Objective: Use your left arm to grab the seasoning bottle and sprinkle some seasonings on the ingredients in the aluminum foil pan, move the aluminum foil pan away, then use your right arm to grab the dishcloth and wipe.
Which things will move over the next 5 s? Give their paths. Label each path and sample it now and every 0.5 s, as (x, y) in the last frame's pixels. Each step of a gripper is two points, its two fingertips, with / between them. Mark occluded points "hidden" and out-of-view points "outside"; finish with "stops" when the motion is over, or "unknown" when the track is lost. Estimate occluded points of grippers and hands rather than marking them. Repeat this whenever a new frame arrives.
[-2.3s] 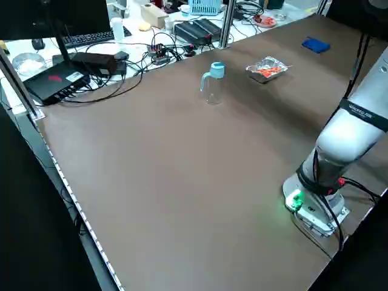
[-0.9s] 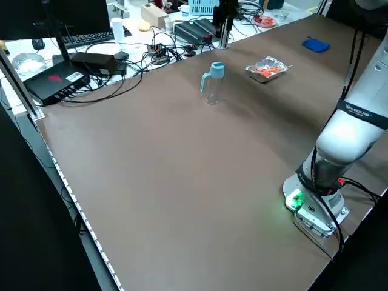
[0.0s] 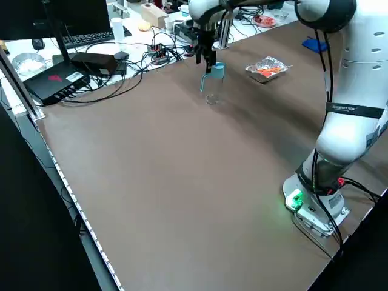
clear seasoning bottle with blue lid: (214, 82) (214, 82) (214, 82) (214, 82) (214, 82) (214, 82) (214, 82) (214, 80) (228, 59) (240, 48) (250, 48)
left gripper: (198, 64)/(209, 73) (199, 72)/(209, 81) (199, 80)/(209, 89) (199, 81)/(208, 89) (198, 80)/(208, 88) (199, 81)/(206, 88) (200, 83)/(205, 87) (202, 83)/(205, 85) (217, 61)/(219, 63) (229, 49)/(232, 51) (240, 47)/(243, 49)

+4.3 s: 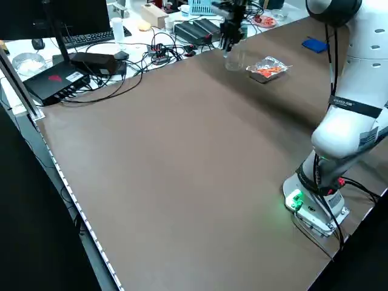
clear seasoning bottle with blue lid: (235, 48) (245, 48) (253, 48) (253, 49) (252, 49) (252, 50) (254, 51) (256, 53) (257, 47) (258, 36) (249, 38)
left gripper: (224, 49)/(227, 52) (235, 48)/(238, 50) (244, 47)/(247, 48) (245, 46)/(248, 48) (245, 45)/(248, 47) (246, 44)/(249, 47) (246, 46)/(249, 48) (248, 48)/(251, 51) (249, 43)/(252, 45) (250, 33)/(253, 36) (239, 38)/(242, 40)
right gripper: outside outside (319, 28)/(327, 25) (317, 32)/(324, 30) (315, 37)/(322, 35) (313, 42)/(320, 39) (312, 46)/(319, 43) stops

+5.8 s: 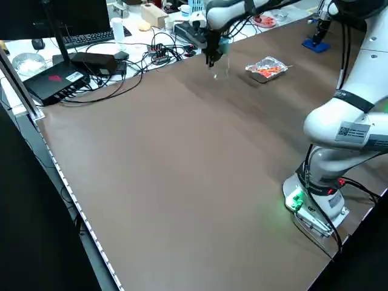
clear seasoning bottle with blue lid: (221, 58) (216, 67) (212, 77) (209, 85) stops
blue dishcloth: (316, 45) (316, 45) (316, 44) (316, 44) (316, 43) (316, 43) (316, 40) (315, 36) stops
left gripper: (207, 64)/(210, 67) (203, 72)/(206, 75) (198, 79)/(203, 83) (196, 82)/(201, 86) (204, 65)/(209, 69) (212, 47)/(217, 52) (226, 51)/(234, 51) (243, 61)/(253, 55) (248, 70)/(258, 63) (250, 77)/(259, 70) (253, 77)/(258, 72)
right gripper: (313, 47)/(319, 44) (314, 46)/(319, 44) (314, 46)/(318, 44) (315, 45)/(318, 43) (316, 43)/(318, 42) (316, 41)/(319, 40) (316, 37)/(319, 36) (316, 34)/(318, 32) (316, 33)/(318, 32) (315, 34)/(317, 32) (313, 35)/(315, 33)

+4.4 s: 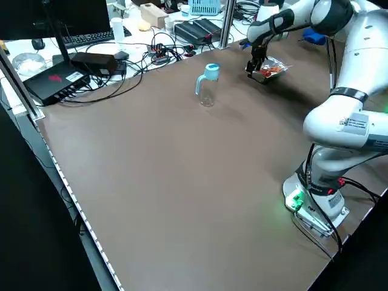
aluminum foil pan with food: (267, 70) (267, 70) (267, 70) (279, 74) (292, 79) (305, 85) (310, 91) (314, 97) stops
blue dishcloth: (315, 36) (313, 37) (311, 38) (305, 43) (297, 49) (290, 55) (285, 62) (281, 68) (276, 73) (270, 77) (272, 73)
left gripper: (250, 77)/(259, 70) (252, 77)/(258, 72) (255, 77)/(258, 74) (266, 80)/(269, 77) (279, 82)/(282, 80) (292, 85)/(294, 83) (298, 94)/(300, 91) (303, 102)/(306, 99) (276, 80)/(283, 75) (248, 55)/(259, 49) (234, 38)/(248, 34)
right gripper: (315, 33)/(318, 32) (313, 34)/(316, 33) (311, 36)/(314, 34) (304, 41)/(307, 40) (296, 47)/(299, 46) (289, 52)/(291, 52) (283, 59)/(286, 59) (279, 65)/(281, 66) (273, 70)/(276, 71) (269, 75)/(271, 76) (269, 71)/(272, 72)

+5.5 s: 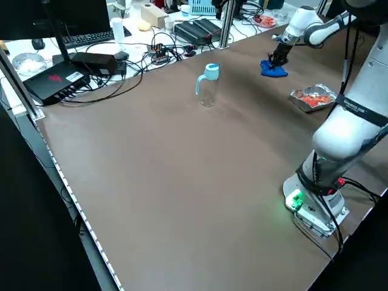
blue dishcloth: (273, 69) (271, 73) (269, 78) (272, 73) (275, 68) (277, 64) (279, 61) (281, 58) (294, 45) (308, 32) (314, 32)
right gripper: (270, 67)/(273, 69) (268, 71)/(271, 72) (266, 75)/(269, 76) (270, 70)/(272, 72) (273, 66)/(275, 67) (276, 61)/(278, 62) (278, 56)/(281, 57) (281, 51)/(284, 52) (294, 40)/(297, 40) (308, 27)/(311, 28) (315, 27)/(317, 28)

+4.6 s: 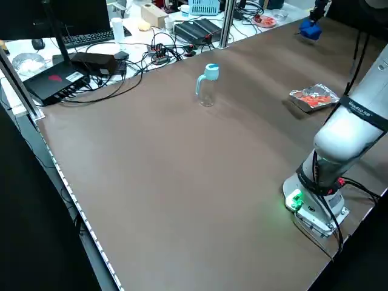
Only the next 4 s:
blue dishcloth: (310, 30) (315, 32) (312, 36) (311, 39) stops
right gripper: (311, 25)/(313, 25) (316, 28)/(318, 28) (313, 32)/(317, 33) (313, 30)/(317, 31) (315, 24)/(320, 25) (317, 17)/(323, 19) outside outside outside

